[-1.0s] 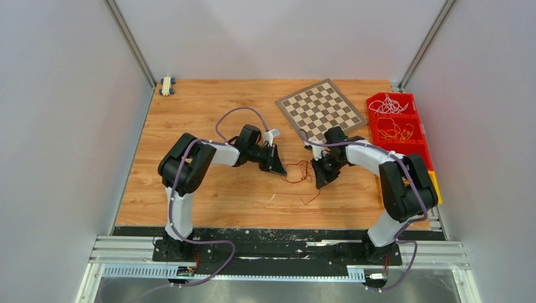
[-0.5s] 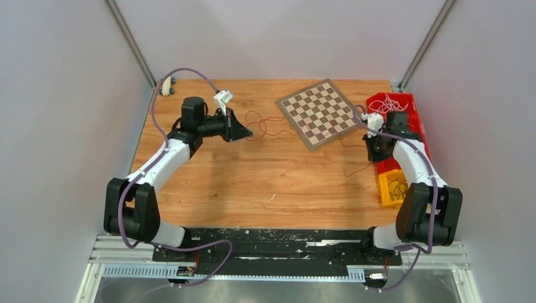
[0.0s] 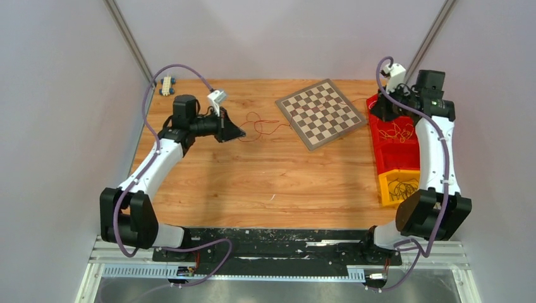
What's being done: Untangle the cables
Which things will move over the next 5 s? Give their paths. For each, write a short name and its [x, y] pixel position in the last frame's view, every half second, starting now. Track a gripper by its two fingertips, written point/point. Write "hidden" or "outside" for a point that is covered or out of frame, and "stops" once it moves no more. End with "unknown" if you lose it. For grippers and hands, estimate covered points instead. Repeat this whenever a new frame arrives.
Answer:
long thin red cable: [260, 127] [289, 151] [298, 163] [306, 163] [367, 136] [412, 137] [420, 147] [414, 152] [408, 155] [404, 157] [404, 157]
short thin red cable: [388, 132] [400, 152] [402, 156] stops
robot's left gripper: [246, 134]/[246, 134] [283, 150]/[283, 150] [294, 155]/[294, 155] [295, 153]/[296, 158] [274, 141]/[281, 155] [271, 146]/[279, 158] [270, 151]/[278, 163] [271, 150]/[279, 162] [270, 150]/[278, 161] [269, 153]/[277, 163] [267, 153]/[275, 164]
robot's right gripper: [369, 111]/[370, 111] [306, 147]/[306, 146] [298, 155]/[300, 149] [304, 151]/[304, 151] [366, 114]/[367, 114] [410, 112]/[411, 111] [415, 128]/[415, 127] [416, 141]/[416, 140] [415, 156]/[416, 155] [415, 157]/[421, 152] [398, 150]/[403, 146]

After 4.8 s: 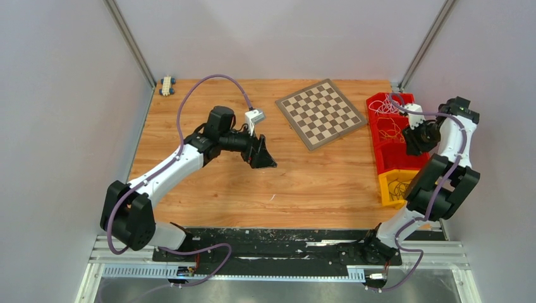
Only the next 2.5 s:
robot's left gripper: [268, 153]/[276, 164] [262, 152]/[271, 163] [255, 148]/[266, 158] [225, 133]/[239, 137] [203, 116]/[222, 121] [199, 161]/[218, 162]
robot's right gripper: [407, 153]/[412, 149] [390, 163]/[395, 159] [399, 161]/[404, 158] [377, 121]/[383, 116] [317, 126]/[324, 120] [312, 168]/[328, 157]

